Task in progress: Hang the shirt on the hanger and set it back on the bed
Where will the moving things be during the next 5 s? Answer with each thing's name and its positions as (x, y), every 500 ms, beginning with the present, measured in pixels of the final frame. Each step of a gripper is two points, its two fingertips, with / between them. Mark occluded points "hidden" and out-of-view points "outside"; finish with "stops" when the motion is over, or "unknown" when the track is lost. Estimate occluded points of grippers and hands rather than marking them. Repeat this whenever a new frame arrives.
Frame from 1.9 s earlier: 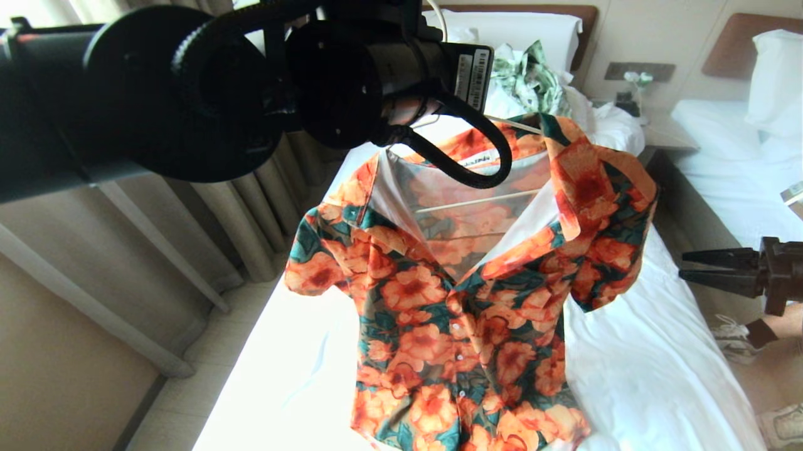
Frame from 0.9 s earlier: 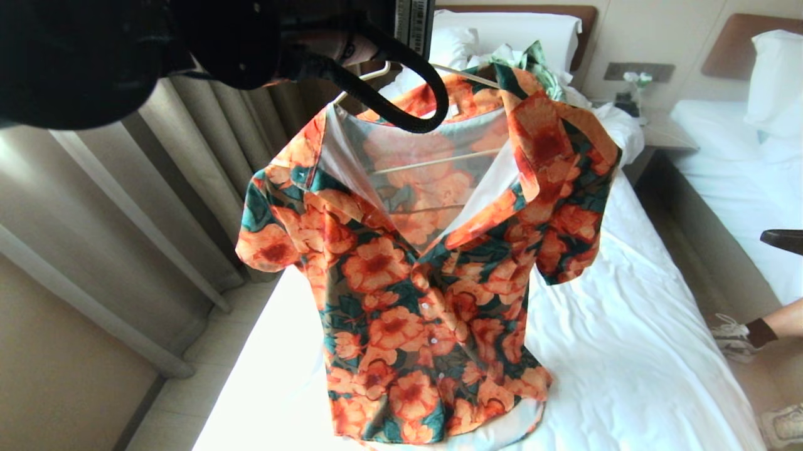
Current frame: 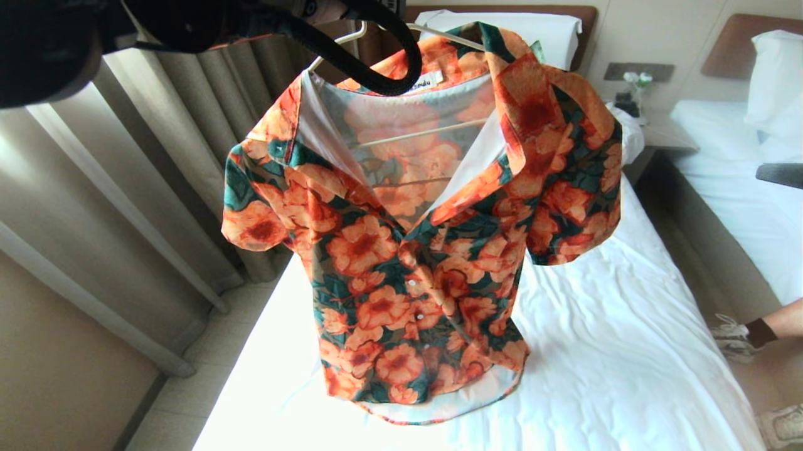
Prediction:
orange floral shirt: (422, 213) (422, 213) (422, 215) (435, 221) (446, 229) (452, 238) (452, 240) (453, 241) (455, 242) (455, 250) (455, 265)
white wire hanger: (413, 83) (413, 83) (415, 85) (427, 96) (439, 109) (447, 120) (448, 122) (448, 126) (447, 131) (451, 148) (466, 185)
robot's left gripper: outside outside outside outside (418, 6)/(420, 6) (424, 24)/(425, 24) (425, 28)/(426, 28) (421, 23)/(422, 24) (410, 32)/(412, 32) (414, 55)/(416, 55) (440, 115)/(442, 115)
robot's right gripper: (750, 164)/(750, 164) (769, 150)/(767, 150) (770, 150)/(769, 150) (708, 164)/(707, 164) (630, 115)/(638, 127) (582, 145)/(603, 148) (528, 150)/(563, 145) (519, 146)/(539, 144) (565, 125)/(566, 125) (612, 135)/(613, 135) (620, 145)/(621, 145)

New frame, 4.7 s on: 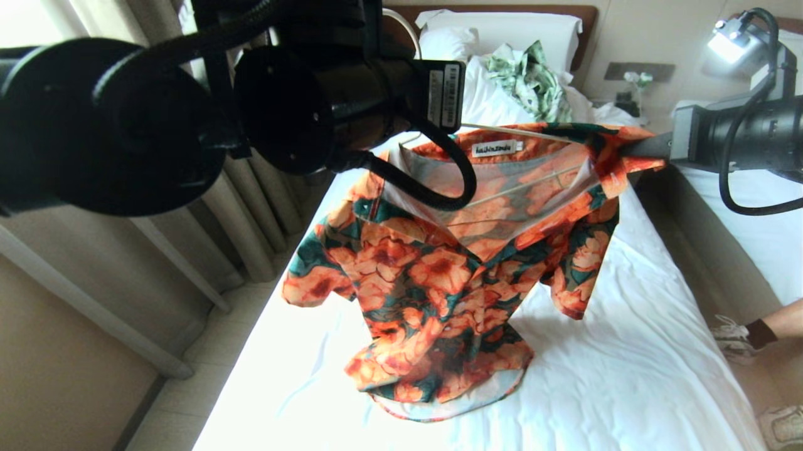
orange floral shirt: (452, 261) (456, 268) (449, 268) (427, 290) (408, 318) (415, 356) (407, 361) stops
white wire hanger: (458, 165) (471, 199) (457, 185) (444, 188) (439, 197) (445, 243) (434, 319) (415, 371) (407, 388) stops
robot's left gripper: (428, 86)/(430, 86) (440, 131)/(441, 131) (415, 106)/(417, 106) (399, 118)/(400, 118) (398, 129)/(399, 129) (435, 179)/(436, 179) (439, 250)/(440, 250) (413, 328)/(414, 329) (400, 320)/(416, 324) (377, 330)/(411, 337) (330, 307)/(331, 307)
robot's right gripper: (613, 145)/(614, 145) (630, 143)/(631, 143) (629, 168)/(630, 168) (623, 194)/(624, 194) (608, 229)/(630, 228) (646, 228)/(647, 228) (663, 175)/(664, 175) (680, 164)/(680, 165) (682, 160)/(683, 160) (674, 167)/(675, 167) (656, 181)/(657, 181)

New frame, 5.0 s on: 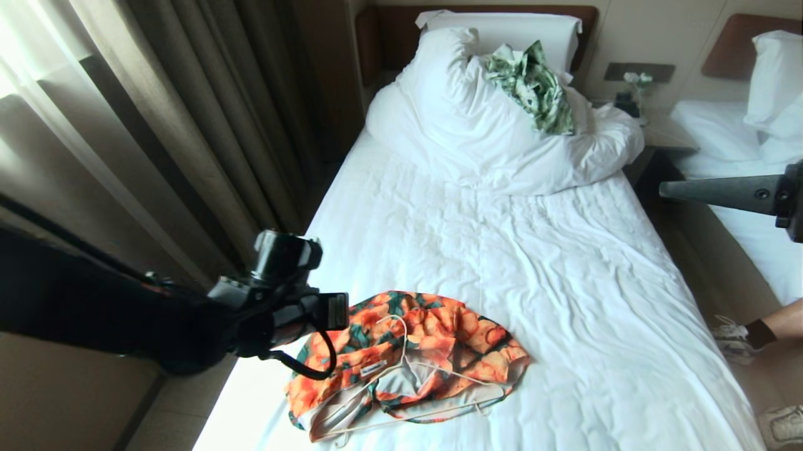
robot's left gripper: (330, 307)/(331, 307) (158, 242)/(160, 242) outside outside outside outside outside stops
robot's right gripper: (656, 181)/(657, 181) (714, 196)/(715, 196) outside outside outside outside outside outside stops

